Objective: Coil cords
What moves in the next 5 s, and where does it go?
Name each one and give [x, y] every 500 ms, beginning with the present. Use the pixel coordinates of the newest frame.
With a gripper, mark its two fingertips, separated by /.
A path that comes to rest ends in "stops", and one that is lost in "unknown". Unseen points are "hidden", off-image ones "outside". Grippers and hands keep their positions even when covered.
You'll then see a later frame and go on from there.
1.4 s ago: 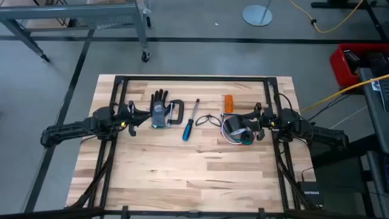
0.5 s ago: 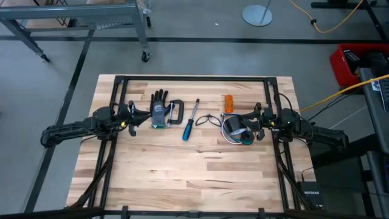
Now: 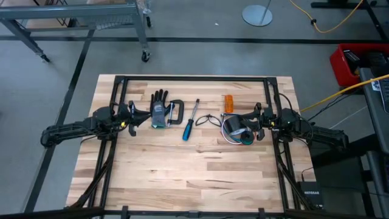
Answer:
robot's left gripper: [151, 114]/[151, 116] [151, 114]/[151, 116] [149, 109]/[150, 112] [147, 102]/[148, 104] [178, 102]/[178, 105] [202, 110]/[202, 112] [211, 112]/[213, 118] [224, 114]/[225, 121] [224, 113]/[225, 119] [231, 119]/[231, 125] [230, 130]/[228, 137]

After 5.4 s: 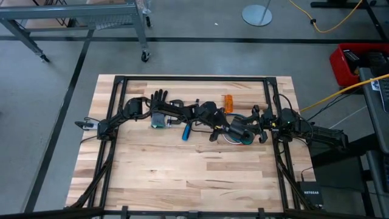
gray duct tape roll: [238, 128] [238, 118] [223, 100] [210, 94] [207, 96] [210, 102] [211, 106] stops
robot's left gripper: [232, 129]/[231, 134] [232, 123]/[232, 125] [220, 101]/[220, 103] [205, 98]/[205, 99] [200, 102]/[200, 104] [210, 96]/[210, 100] [209, 88]/[210, 94] [209, 109]/[210, 114] [205, 123]/[204, 128] stops
robot's right gripper: [241, 127]/[240, 122] [242, 126]/[241, 121] [243, 125]/[242, 120] [242, 125]/[241, 120] [243, 125]/[241, 120] [243, 125]/[241, 120] [247, 125]/[246, 120] [250, 131]/[249, 128] [248, 140]/[248, 137] [247, 136]/[249, 133] [254, 132]/[258, 129]

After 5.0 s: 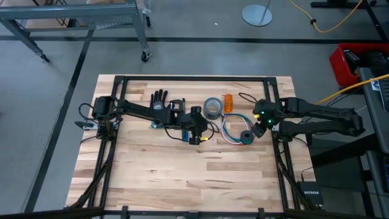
black wire spool: [247, 137] [247, 137] [246, 137] [244, 137] [240, 135] [239, 132] [235, 129] [226, 127] [222, 124] stops
thin green wire: [247, 139] [247, 139] [246, 139] [244, 138] [240, 136] [239, 132] [235, 129] [226, 126] [222, 123] stops
robot's left gripper: [207, 123]/[206, 128] [206, 123]/[206, 128] [206, 123]/[206, 128] [206, 123]/[206, 128] [206, 123]/[206, 128] [206, 123]/[206, 128] [207, 123]/[206, 128] [215, 124]/[215, 130] [216, 126]/[216, 131] [216, 121]/[216, 127] [213, 122]/[213, 127]
robot's right gripper: [254, 132]/[258, 129] [253, 136]/[256, 133] [252, 140]/[255, 137] [248, 140]/[252, 138] [243, 138]/[246, 136] [243, 135]/[243, 135] [239, 135]/[239, 135] [231, 131]/[231, 131] [228, 130]/[228, 130] [229, 128]/[229, 128] [226, 126]/[226, 126]

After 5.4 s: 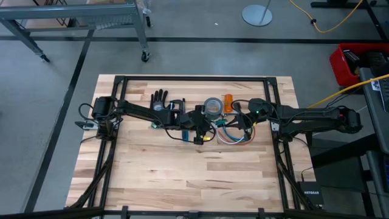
black-framed glasses: [203, 130] [203, 130] [203, 130] [203, 131] [203, 132] [203, 134] [200, 141] [197, 148] [195, 151] stops
black wire spool: [221, 123] [219, 120] [219, 119] [220, 119] [220, 118] [220, 118] [222, 119] [224, 122] [227, 122] [231, 120] [234, 113]
thin green wire: [220, 123] [219, 120] [219, 119] [219, 119] [219, 118] [219, 118] [222, 117] [224, 117] [224, 116] [222, 113] [220, 107]
robot's left gripper: [213, 121]/[213, 126] [210, 117]/[211, 122] [211, 112]/[212, 118] [212, 117]/[212, 117] [216, 115]/[216, 115] [215, 112]/[215, 112] [205, 123]/[205, 123] [211, 108]/[211, 108] [208, 108]/[208, 108] [198, 120]/[198, 120] [209, 102]/[209, 102]
robot's right gripper: [226, 126]/[226, 126] [224, 123]/[224, 123] [224, 124]/[224, 124] [224, 123]/[224, 123] [228, 128]/[228, 128] [224, 125]/[224, 125] [234, 113]/[234, 113] [235, 128]/[235, 128] [227, 113]/[227, 113] [239, 111]/[239, 111] [233, 129]/[233, 129]

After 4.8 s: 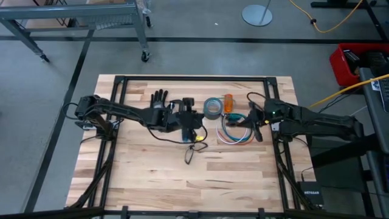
black wire spool: [233, 119] [235, 105] [235, 100] [232, 110] [230, 121] [231, 118] [235, 107] [238, 99] [236, 103] [232, 110] [227, 113]
thin green wire: [220, 111] [221, 100] [222, 94] [224, 95] [225, 95] [221, 97] [212, 100] [204, 103] [195, 110] [184, 118] [176, 123]
robot's left gripper: [204, 113]/[204, 113] [201, 96]/[201, 96] [192, 112]/[192, 112] [198, 111]/[198, 111] [205, 92]/[205, 92] [194, 92]/[194, 92] [187, 106]/[187, 106] [184, 109]/[184, 111] [183, 108]/[187, 114] [201, 116]/[203, 122] [205, 102]/[207, 107]
robot's right gripper: [237, 127]/[237, 127] [232, 119]/[232, 119] [238, 101]/[238, 101] [240, 123]/[240, 123] [236, 131]/[236, 131] [235, 120]/[235, 120] [238, 106]/[238, 106] [240, 106]/[240, 106] [238, 108]/[238, 108] [236, 118]/[236, 118] [231, 120]/[231, 120]

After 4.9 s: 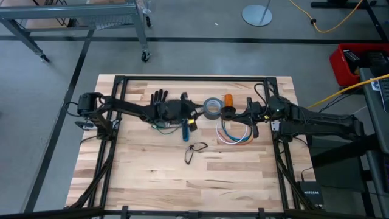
black wire spool: [228, 113] [225, 113] [218, 115] [216, 115] [214, 116] [213, 116] stops
robot's left gripper: [204, 106]/[206, 111] [207, 105]/[207, 110] [209, 111]/[209, 116] [209, 111]/[209, 116] [209, 113]/[209, 114] [209, 113]/[209, 113] [206, 110]/[206, 110] [205, 115]/[205, 115] stops
robot's right gripper: [232, 120]/[232, 120] [229, 119]/[229, 119] [223, 121]/[223, 121] [219, 123]/[219, 123] [218, 122]/[218, 122] [218, 120]/[217, 118] [218, 113]/[219, 109] [218, 116]/[219, 112] [216, 117]/[216, 113] [212, 117]/[212, 116] [212, 117]/[212, 116]

